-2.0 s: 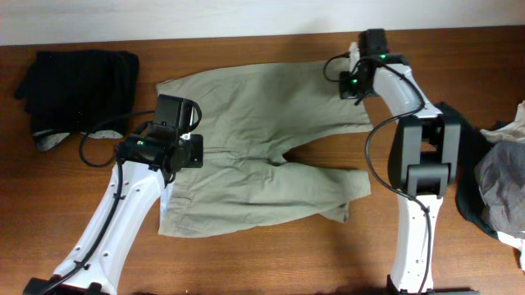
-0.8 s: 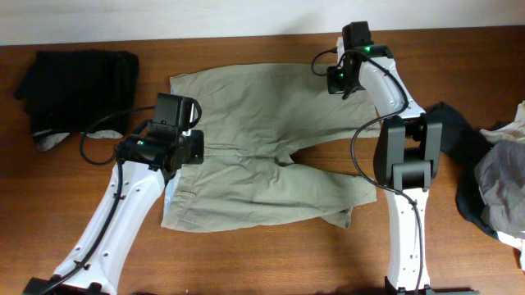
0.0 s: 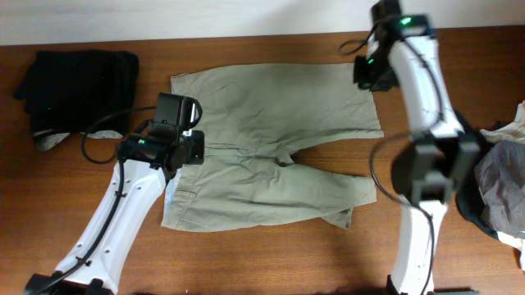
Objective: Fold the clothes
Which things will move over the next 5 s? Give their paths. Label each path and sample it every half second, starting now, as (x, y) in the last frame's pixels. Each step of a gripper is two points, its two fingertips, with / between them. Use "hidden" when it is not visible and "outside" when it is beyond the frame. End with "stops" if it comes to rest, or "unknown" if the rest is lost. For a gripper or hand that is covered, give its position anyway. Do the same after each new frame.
robot's left gripper: (186, 144)/(186, 144) (187, 142)/(187, 142) (187, 142)/(187, 142) (187, 142)/(187, 142) (191, 149)/(191, 149) (202, 158)/(203, 158) (209, 177)/(209, 177) (216, 195)/(216, 195) stops
robot's right gripper: (362, 87)/(370, 88) (374, 121)/(377, 121) (347, 194)/(371, 205) (334, 189)/(347, 204) (342, 151)/(342, 151) (316, 158)/(317, 158) (320, 148)/(321, 148) (323, 176)/(323, 176) (312, 226)/(340, 214) (360, 206)/(395, 224) (375, 215)/(383, 235)

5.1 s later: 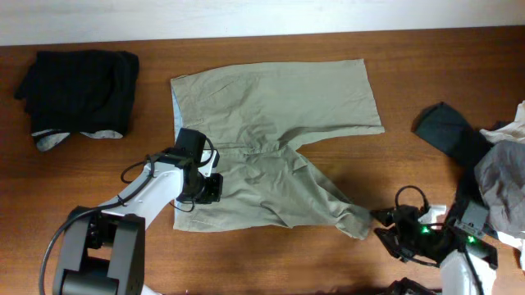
robot's right gripper: (372, 212)/(376, 229) (371, 192)/(370, 210) (362, 198)/(359, 219) (374, 177)/(374, 177) (364, 147)/(374, 151) (395, 161)/(426, 183) (374, 210)/(390, 225) (357, 191)/(370, 203) (389, 191)/(389, 191) (397, 242)/(397, 242) (397, 175)/(397, 175)

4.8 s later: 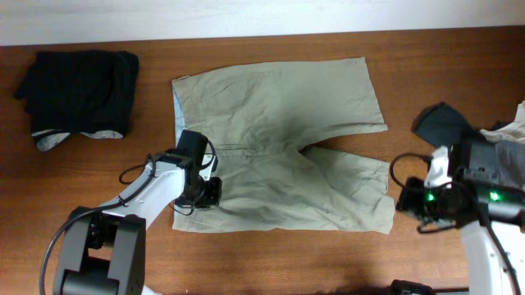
robot's left gripper: (212, 203)/(212, 203) (211, 203)/(211, 203) (211, 203)/(211, 203) (209, 204)/(209, 204) (201, 200)/(201, 200) (203, 188)/(203, 188) (206, 205)/(206, 205) (208, 201)/(208, 201) (209, 200)/(209, 200) (206, 201)/(206, 201) (186, 199)/(186, 199)
robot's right gripper: (400, 202)/(400, 202) (384, 161)/(385, 161) (372, 163)/(372, 163) (375, 137)/(375, 137) (399, 130)/(400, 130) (405, 182)/(405, 182) (382, 220)/(382, 220) (380, 218)/(380, 219) (383, 214)/(383, 214) (417, 207)/(417, 207) (386, 195)/(386, 195)

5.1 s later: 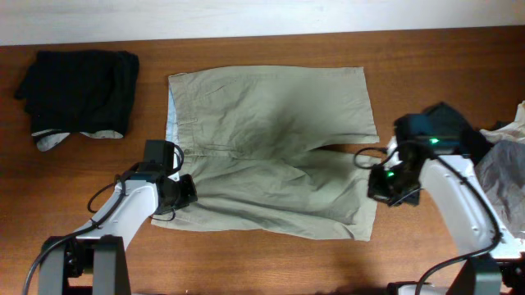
robot's left gripper: (186, 199)/(186, 199) (186, 199)/(186, 199) (186, 199)/(186, 199) (173, 187)/(173, 187) (144, 204)/(162, 195) (153, 217)/(173, 207) (153, 217)/(176, 206) (154, 218)/(177, 207) (153, 219)/(173, 210) (164, 214)/(164, 214) (165, 208)/(165, 208)
robot's right gripper: (377, 198)/(377, 198) (353, 231)/(353, 231) (371, 235)/(371, 235) (381, 209)/(381, 209) (362, 224)/(374, 231) (353, 228)/(377, 241) (352, 223)/(376, 237) (351, 223)/(376, 235) (350, 222)/(375, 234) (351, 212)/(376, 224) (369, 223)/(389, 236)

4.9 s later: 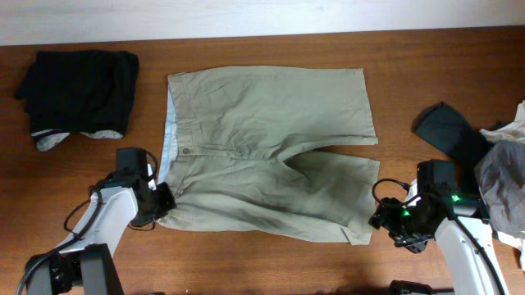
olive green shorts: (270, 152) (270, 152) (270, 152) (270, 152) (270, 152) (264, 134) (263, 152) stops
robot's left gripper: (164, 209)/(164, 209) (166, 206)/(166, 206) (166, 206)/(166, 206) (166, 206)/(166, 206) (167, 206)/(167, 206) (156, 183)/(156, 183) (141, 175)/(141, 175) (135, 156)/(135, 156) (154, 121)/(154, 121) (157, 118)/(157, 118) (122, 100)/(161, 91)
robot's right gripper: (370, 222)/(392, 237) (364, 227)/(382, 239) (360, 231)/(377, 242) (355, 229)/(369, 238) (356, 228)/(356, 229) (375, 160)/(375, 160) (394, 162)/(394, 162) (393, 146)/(393, 146) (377, 127)/(377, 127) (366, 123)/(366, 123) (361, 81)/(395, 90)

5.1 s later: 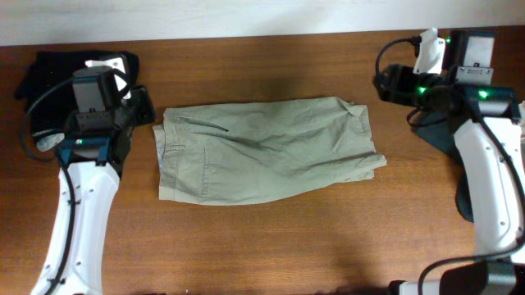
robot's left gripper: (124, 96)/(147, 91) (189, 143)/(189, 143) (191, 149)/(191, 149) (190, 150)/(190, 150) (190, 150)/(190, 150) (190, 151)/(190, 151) (187, 151)/(187, 151) (187, 151)/(187, 151) (187, 151)/(187, 151) (187, 151)/(187, 151) (166, 112)/(166, 112)
robot's right gripper: (375, 80)/(395, 84) (346, 115)/(346, 115) (336, 122)/(336, 122) (360, 90)/(360, 90) (375, 88)/(375, 88) (376, 104)/(376, 104) (369, 167)/(395, 182) (356, 164)/(380, 182) (345, 147)/(362, 162) (343, 162)/(343, 162) (381, 139)/(382, 140)

